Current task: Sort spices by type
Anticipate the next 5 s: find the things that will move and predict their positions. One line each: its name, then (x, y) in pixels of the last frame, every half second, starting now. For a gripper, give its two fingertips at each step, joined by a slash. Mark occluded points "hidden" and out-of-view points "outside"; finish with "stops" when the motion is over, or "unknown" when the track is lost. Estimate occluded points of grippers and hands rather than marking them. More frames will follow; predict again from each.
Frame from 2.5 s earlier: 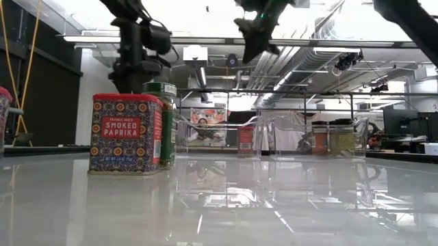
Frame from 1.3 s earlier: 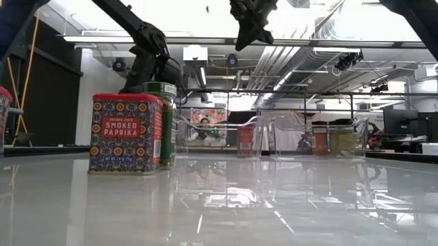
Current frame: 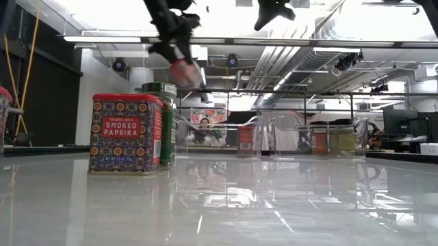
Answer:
red-lidded smoked paprika tin: (186, 74) (207, 130) (209, 139) (209, 139) (209, 139) (209, 139) (211, 139) (219, 139) (224, 139) stops
robot's left gripper: (182, 70)/(190, 66) (201, 125)/(211, 122) (200, 130)/(217, 125) (191, 100)/(198, 98) (202, 112)/(202, 112) (205, 119)/(205, 119) (199, 132)/(199, 132) (220, 128)/(220, 128) (216, 109)/(216, 109) (211, 130)/(211, 130) (218, 138)/(218, 138)
robot's right gripper: (256, 31)/(256, 31) (265, 37)/(265, 37) stops

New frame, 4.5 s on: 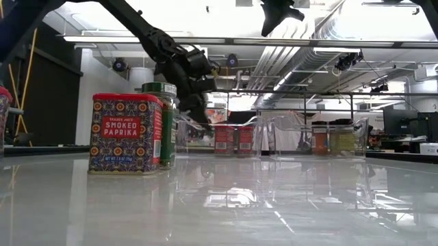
robot's left gripper: (211, 130)/(211, 130) (218, 138)/(218, 138) (232, 127)/(232, 127) (227, 113)/(227, 113) (218, 134)/(218, 134) (222, 129)/(222, 129) (201, 108)/(201, 108) (131, 37)/(130, 33) (126, 43)/(103, 12) (119, 88)/(100, 64) (128, 119)/(105, 114)
robot's right gripper: (263, 37)/(263, 37) (263, 37)/(263, 37) (263, 36)/(263, 36) (263, 37)/(263, 37) (263, 37)/(263, 37) (264, 37)/(264, 37) (256, 34)/(256, 34) stops

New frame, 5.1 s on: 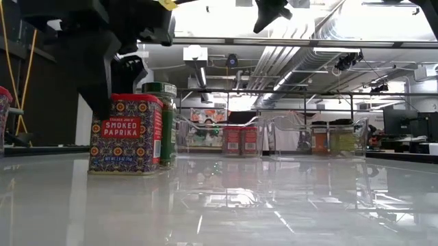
red-lidded smoked paprika tin: (126, 134) (101, 77) (180, 44) (209, 109) (208, 130) (212, 138) stops
robot's left gripper: (127, 123)/(105, 120) (87, 59)/(74, 34) (171, 47)/(179, 39) (199, 110)/(209, 107) (197, 127)/(211, 124) (200, 113)/(214, 108) (201, 119)/(201, 119) (207, 135)/(207, 135) (220, 128)/(220, 128) (210, 111)/(210, 111) (200, 134)/(200, 134)

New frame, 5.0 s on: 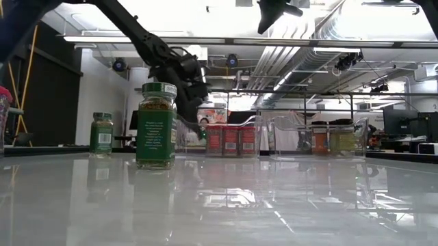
red-lidded smoked paprika tin: (1, 123) (1, 123) (1, 123) (1, 123) (1, 123) (1, 123) (24, 128) (109, 136) (132, 137) stops
robot's left gripper: (199, 133)/(199, 133) (211, 135)/(211, 135) (201, 128)/(201, 128) (161, 89)/(161, 89) (10, 28)/(10, 28) outside outside (128, 113)/(128, 113) (158, 90)/(158, 90) (157, 70)/(150, 64) (149, 92)/(130, 89)

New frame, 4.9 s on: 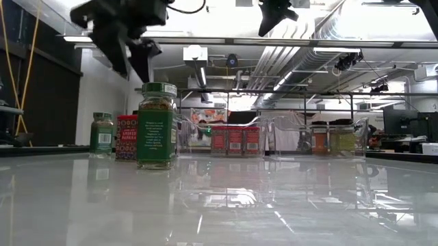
red-lidded smoked paprika tin: (132, 137) (132, 137) (132, 136) (142, 132) (165, 125) (189, 118) (194, 121) (195, 131) (196, 140) stops
robot's left gripper: (147, 85)/(127, 78) (145, 112)/(125, 112) (143, 137)/(123, 138) (171, 99)/(167, 100) (191, 92)/(200, 89) (191, 113)/(201, 110) (186, 114)/(197, 112) (188, 128)/(201, 125) (188, 123)/(205, 119) (185, 122)/(185, 122) (187, 135)/(187, 135)

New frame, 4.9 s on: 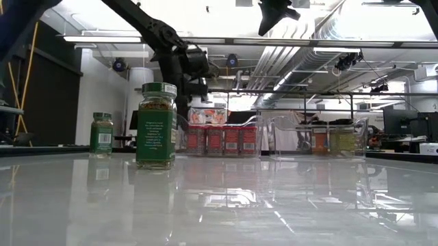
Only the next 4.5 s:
robot's left gripper: (187, 132)/(187, 132) (198, 134)/(198, 134) (200, 129)/(200, 129) (182, 95)/(182, 95) (142, 68)/(142, 68) (172, 33)/(167, 23) (173, 49)/(154, 17) (167, 104)/(152, 96) (166, 116)/(153, 112) (165, 119)/(150, 116)
robot's right gripper: (260, 36)/(260, 36) (261, 36)/(261, 36) (261, 36)/(261, 36) (261, 36)/(261, 36) (259, 44)/(259, 44) (264, 30)/(267, 32) (363, 61)/(368, 72) (343, 56)/(349, 67) (340, 57)/(347, 67) (338, 57)/(346, 67)

